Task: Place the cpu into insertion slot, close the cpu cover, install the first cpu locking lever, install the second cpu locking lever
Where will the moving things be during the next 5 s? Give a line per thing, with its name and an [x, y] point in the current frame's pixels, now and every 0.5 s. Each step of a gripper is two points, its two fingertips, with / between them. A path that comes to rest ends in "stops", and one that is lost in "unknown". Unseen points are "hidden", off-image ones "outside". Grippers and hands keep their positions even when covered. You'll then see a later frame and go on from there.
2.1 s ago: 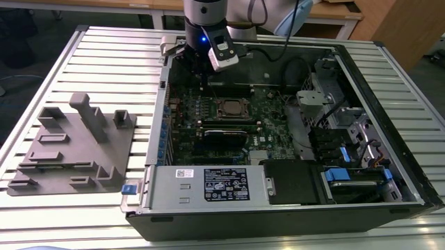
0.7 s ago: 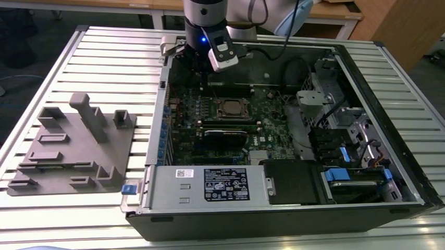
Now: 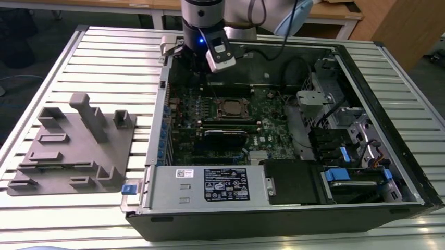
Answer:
metal CPU locking lever: [213, 91] [213, 91] [214, 91] [217, 90] [219, 89] [222, 88] [226, 90] [229, 92] stops
gripper: [204, 81]/[204, 81] [203, 81]/[203, 81] [203, 80]/[203, 80] [206, 81]/[206, 81] [211, 81]/[211, 81] [217, 81]/[217, 81] [220, 81]/[219, 81] [220, 82]/[220, 82] [221, 87]/[221, 87] [222, 89]/[221, 89] [222, 91]/[222, 90]

